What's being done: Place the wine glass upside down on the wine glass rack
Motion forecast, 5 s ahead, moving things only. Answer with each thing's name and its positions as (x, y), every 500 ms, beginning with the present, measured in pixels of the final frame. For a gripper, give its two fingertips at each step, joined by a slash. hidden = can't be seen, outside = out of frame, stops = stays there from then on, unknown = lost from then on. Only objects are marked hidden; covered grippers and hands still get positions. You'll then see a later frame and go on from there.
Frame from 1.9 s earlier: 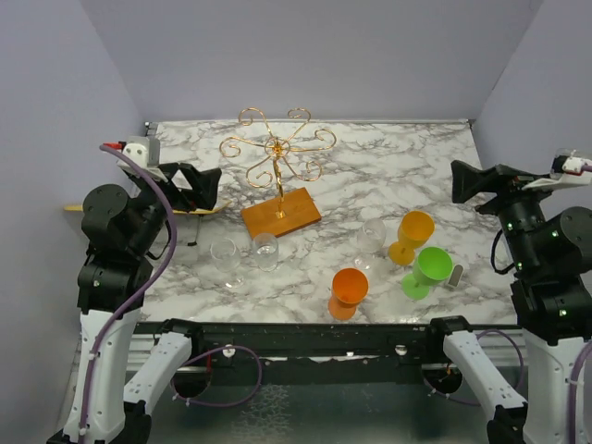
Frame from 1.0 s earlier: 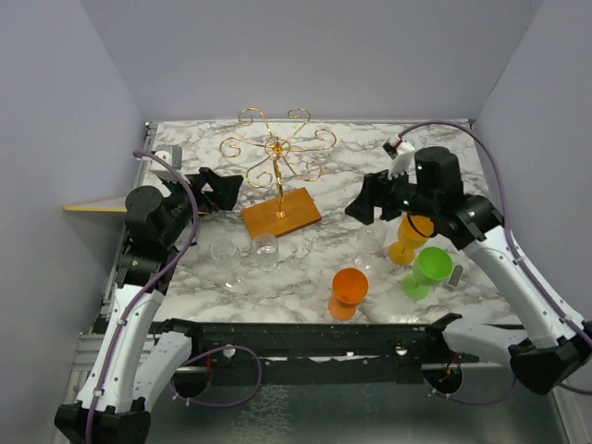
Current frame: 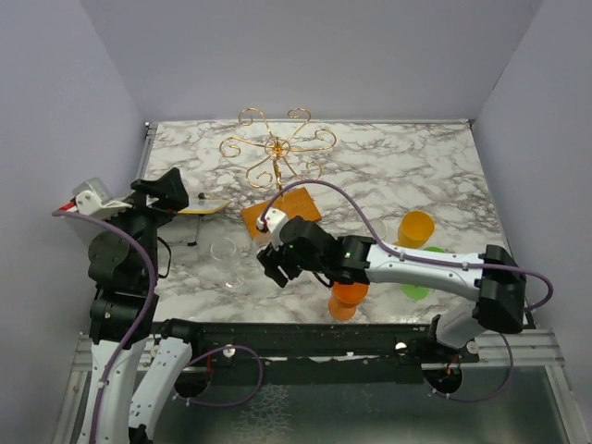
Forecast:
ribbed clear goblet: (265, 253) hidden hidden (276, 256) (283, 228) (287, 175) (305, 121) (310, 108) (306, 105) (304, 109) (304, 119)
robot's left gripper: (147, 185)/(177, 167) (125, 193)/(153, 170) (126, 194)/(154, 171) (129, 195)/(156, 172) (157, 189)/(184, 173) (208, 156)/(231, 155) (248, 125)/(257, 114) (295, 118)/(296, 109) (305, 107)/(300, 93) (303, 104)/(300, 95) (303, 112)/(303, 104)
robot's right gripper: (267, 271)/(281, 252) (253, 262)/(262, 249) (257, 262)/(259, 259) (270, 265)/(270, 264) (284, 242)/(284, 241) (288, 192)/(288, 190) (304, 138)/(305, 137) (311, 126)/(312, 125) (303, 126)/(304, 125) (293, 132)/(304, 124) (313, 162)/(341, 141)

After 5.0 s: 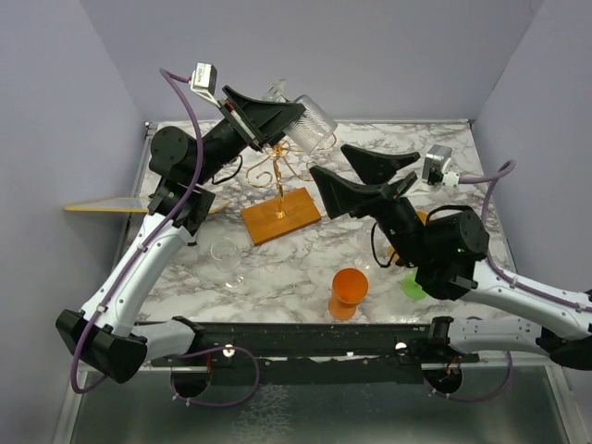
ribbed clear goblet: (304, 119) (303, 142) (302, 155) (296, 164) (292, 170) (290, 185) (302, 179) (328, 182) (345, 188) (352, 177) (337, 179)
robot's left gripper: (303, 112)/(303, 104) (299, 129)/(305, 126) (303, 147)/(308, 150) (298, 157)/(304, 165) (295, 161)/(302, 170) (289, 162)/(299, 175) (285, 158)/(297, 171) (252, 149)/(274, 165) (208, 174)/(239, 176) (209, 173)/(241, 172) (213, 172)/(245, 172)
robot's right gripper: (314, 166)/(342, 144) (321, 177)/(354, 152) (281, 187)/(316, 160) (281, 187)/(313, 165) (277, 195)/(303, 176) (274, 207)/(297, 184) (281, 195)/(305, 172) (331, 190)/(359, 176) (324, 194)/(353, 185) (328, 182)/(356, 177) (315, 188)/(341, 181)

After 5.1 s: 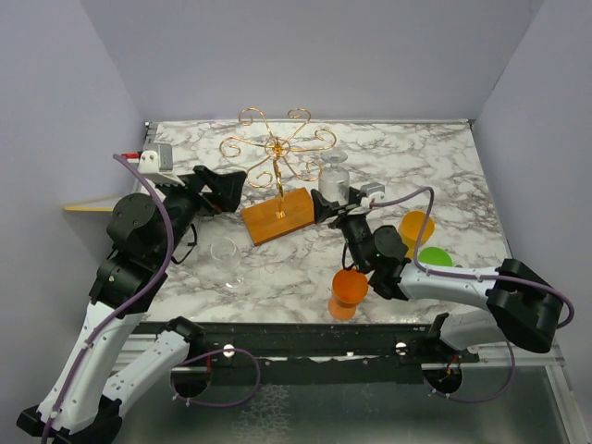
ribbed clear goblet: (334, 179) (322, 179) (316, 177) (308, 178) (300, 185) (305, 193) (310, 194) (314, 192) (322, 190) (324, 188) (330, 183)
robot's left gripper: (213, 172)/(245, 172) (215, 175)/(248, 174) (217, 175)/(249, 174) (218, 175)/(250, 174) (218, 175)/(250, 174) (218, 175)/(250, 174) (217, 176)/(250, 175) (217, 177)/(250, 176) (220, 178)/(252, 177) (224, 179)/(256, 176) (226, 179)/(257, 175)
robot's right gripper: (314, 189)/(339, 182) (303, 188)/(327, 181) (296, 185)/(321, 176) (289, 187)/(313, 176) (280, 197)/(302, 182) (287, 207)/(308, 189) (293, 206)/(314, 189) (298, 199)/(320, 186) (302, 199)/(324, 186) (305, 196)/(327, 185) (310, 188)/(333, 181)

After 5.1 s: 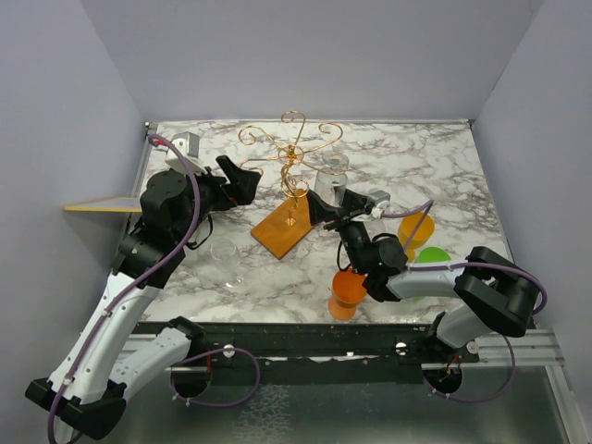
long-stemmed clear wine glass: (369, 243) (369, 243) (369, 243) (369, 243) (369, 243) (369, 243) (369, 243) (369, 243) (369, 243) (373, 234) (381, 216)
robot's left gripper: (229, 178)/(259, 174) (244, 174)/(256, 170) (246, 169)/(250, 167) (246, 169)/(249, 167) (238, 175)/(255, 167) (235, 176)/(261, 166) (232, 173)/(262, 165) (219, 179)/(251, 176) (220, 198)/(250, 202) (227, 200)/(257, 205) (237, 184)/(266, 191)
robot's right gripper: (310, 188)/(333, 181) (310, 188)/(334, 181) (318, 186)/(342, 181) (318, 184)/(342, 180) (314, 185)/(338, 181) (314, 187)/(342, 180) (323, 194)/(353, 183) (369, 191)/(394, 194) (376, 220)/(397, 222) (385, 237)/(387, 237) (393, 215)/(395, 215)

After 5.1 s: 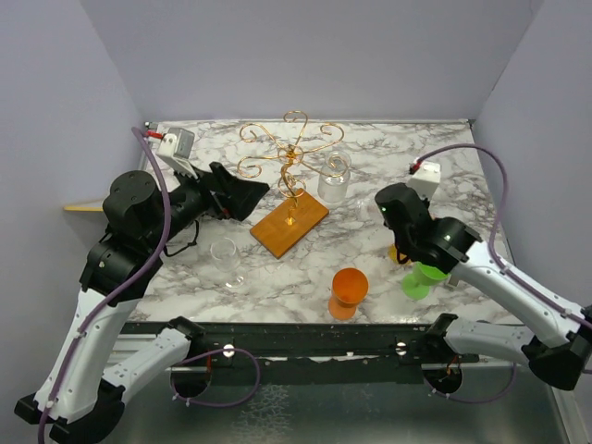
long-stemmed clear wine glass: (383, 212) (416, 144) (407, 130) (395, 131) (387, 133) (377, 131) (363, 139) (356, 163) (350, 177) (343, 188) (341, 195)
robot's left gripper: (241, 179)/(269, 185) (283, 132)/(301, 129) (341, 117)/(355, 108) (358, 102)/(367, 91) (361, 90)/(362, 89) (358, 83)/(358, 83) (352, 84)/(352, 84) (371, 128)/(371, 128) (371, 150)/(371, 150) (364, 158)/(364, 158) (362, 170)/(362, 170)
robot's right gripper: (398, 205)/(400, 205) (438, 157)/(440, 158) (430, 141)/(431, 141) (409, 143)/(411, 143) (406, 145)/(407, 145) (402, 159)/(410, 157) (406, 199)/(425, 187) (363, 171)/(383, 147) (342, 185)/(355, 163) (335, 187)/(347, 167) (339, 188)/(352, 165)

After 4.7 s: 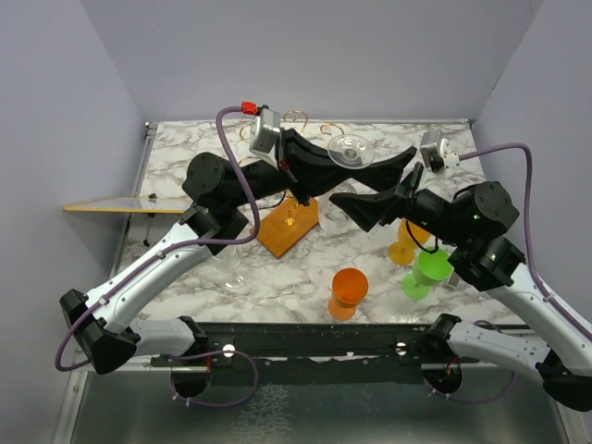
long-stemmed clear wine glass: (340, 192) (341, 197) (340, 198) (336, 209) (329, 219) (321, 216) (313, 213) (308, 211) (299, 209) (290, 215) (290, 222)
robot's left gripper: (362, 164)/(362, 164) (362, 171)/(362, 171) (362, 172)/(362, 172) (334, 172)/(344, 199) (265, 155)/(293, 174) (221, 166)/(260, 165) (237, 175)/(275, 176) (230, 166)/(264, 163) (235, 167)/(268, 165) stops
robot's right gripper: (333, 192)/(346, 167) (339, 186)/(345, 173) (331, 182)/(331, 181) (326, 194)/(326, 193) (322, 204)/(322, 203) (312, 201)/(313, 200) (307, 197)/(308, 196) (303, 196)/(304, 196) (293, 193)/(294, 192) (282, 200)/(282, 199) (280, 209)/(281, 208)

